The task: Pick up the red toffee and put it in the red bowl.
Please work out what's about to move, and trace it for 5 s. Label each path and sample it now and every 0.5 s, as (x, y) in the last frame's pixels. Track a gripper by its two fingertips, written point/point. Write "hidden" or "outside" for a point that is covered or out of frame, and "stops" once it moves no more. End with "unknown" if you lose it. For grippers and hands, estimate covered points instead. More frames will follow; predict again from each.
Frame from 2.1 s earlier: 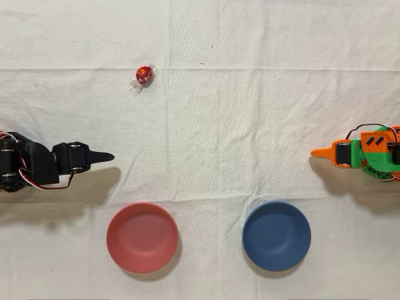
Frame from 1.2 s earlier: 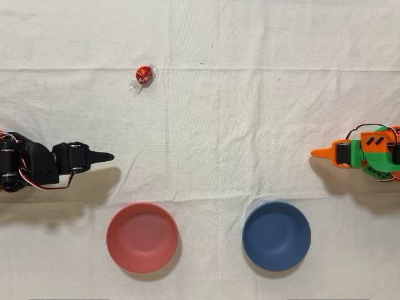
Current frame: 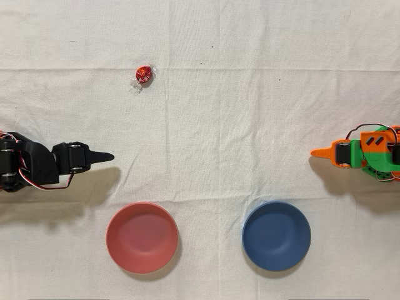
gripper: (112, 157)/(112, 157) (112, 157)/(112, 157) (118, 160)/(118, 160) (127, 149)/(129, 146) (122, 112)/(132, 101) (124, 109)/(139, 94) (124, 99)/(136, 79) (129, 94)/(140, 71) (133, 84)/(144, 60) (136, 80)/(147, 57) (140, 79)/(150, 55)

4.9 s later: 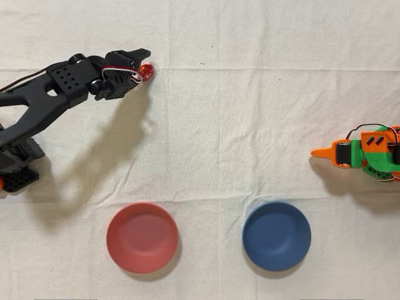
red wrapped toffee: (145, 73) (146, 71) (147, 71) (148, 72) (148, 73) (139, 90) (136, 107) (137, 145) (138, 194) (141, 224) (146, 235)
gripper: (140, 79)/(150, 55) (142, 78)/(152, 54) (141, 81)/(150, 58) (145, 81)/(151, 65) (145, 81)/(149, 72) (139, 94)/(144, 86) (136, 109)/(142, 101) (136, 144)/(143, 137) (139, 200)/(148, 196) (141, 229)/(150, 225) (149, 241)/(158, 237)

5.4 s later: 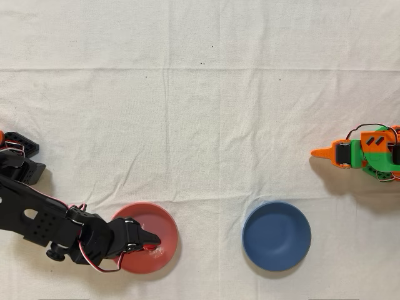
red wrapped toffee: (149, 244) (159, 230) (161, 227) stops
gripper: (149, 247)/(159, 243) (148, 248)/(172, 241) (138, 217)/(152, 212) (135, 172)/(137, 171) (126, 155)/(127, 155) (117, 156)/(117, 156) (122, 155)/(122, 155) (114, 158)/(114, 158) stops

